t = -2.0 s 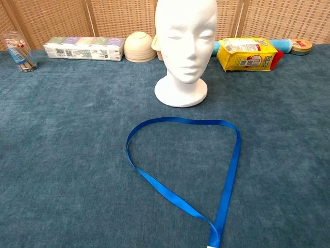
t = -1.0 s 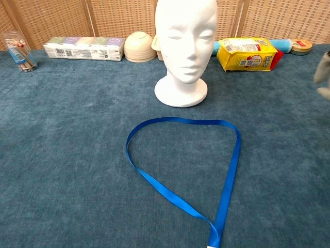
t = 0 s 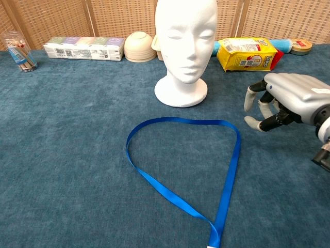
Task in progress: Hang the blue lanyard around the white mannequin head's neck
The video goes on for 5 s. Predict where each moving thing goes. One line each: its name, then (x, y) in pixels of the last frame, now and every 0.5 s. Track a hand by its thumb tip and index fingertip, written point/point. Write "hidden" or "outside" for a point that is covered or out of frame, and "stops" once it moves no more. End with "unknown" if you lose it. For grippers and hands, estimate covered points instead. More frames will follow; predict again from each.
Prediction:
right robot hand: (246, 119)/(246, 110) (236, 129)/(237, 119) (230, 131)/(232, 121) (226, 129)/(228, 119) (224, 126)/(226, 116) (225, 128)/(228, 119) (230, 130)/(233, 121) (233, 130)/(238, 124) (234, 128)/(240, 125) (234, 125)/(240, 124) (233, 125)/(240, 124)

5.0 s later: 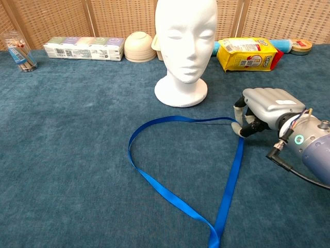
blue lanyard with badge: (194, 182) (195, 184) (196, 186) (196, 187) (196, 187) (196, 188) (197, 188) (197, 188) (197, 188) (198, 190) (198, 192)
left robot hand: outside (22, 102)/(30, 78) (64, 111)/(69, 89) (95, 120)/(98, 98) (115, 129)/(116, 108) (129, 135)/(129, 115) (138, 138)/(138, 119) (143, 138)/(142, 121) (143, 140)/(142, 123) (140, 136)/(138, 128) (139, 134)/(136, 129)
right robot hand: (233, 125)/(240, 124) (236, 127)/(242, 127) (234, 130)/(241, 129) (234, 132)/(240, 132) (235, 135)/(241, 134) (236, 135)/(242, 134) (237, 136)/(243, 135) (239, 136)/(245, 135) (240, 137)/(245, 136) stops

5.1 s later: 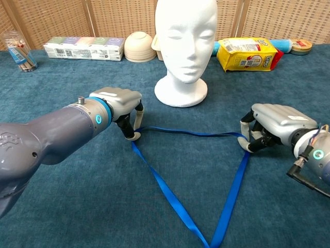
blue lanyard with badge: (197, 192) (198, 191) (199, 191) (199, 191) (198, 186) (196, 171) (197, 146) (198, 91) (197, 65) (195, 60) (194, 56)
left robot hand: (139, 134)/(136, 130) (144, 133)/(141, 129) (145, 134)/(141, 129) (144, 133)/(140, 129) (138, 119)/(134, 115) (134, 89)/(129, 86) (136, 46)/(131, 43) outside outside outside outside
right robot hand: (240, 139)/(245, 138) (240, 139)/(246, 138) (241, 138)/(247, 137) (242, 137)/(248, 136) (241, 127)/(248, 126) (243, 99)/(250, 98) (245, 55)/(253, 53) outside outside outside outside

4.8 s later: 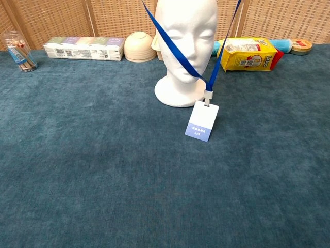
blue lanyard with badge: (195, 57) (194, 54) (192, 54) (188, 57) (185, 59) (185, 61) (186, 58) (188, 65) (195, 90) stops
left robot hand: outside outside outside outside outside (130, 1)/(128, 0) (131, 1)/(129, 0) (131, 3)/(132, 0) (134, 3)/(137, 0) outside outside

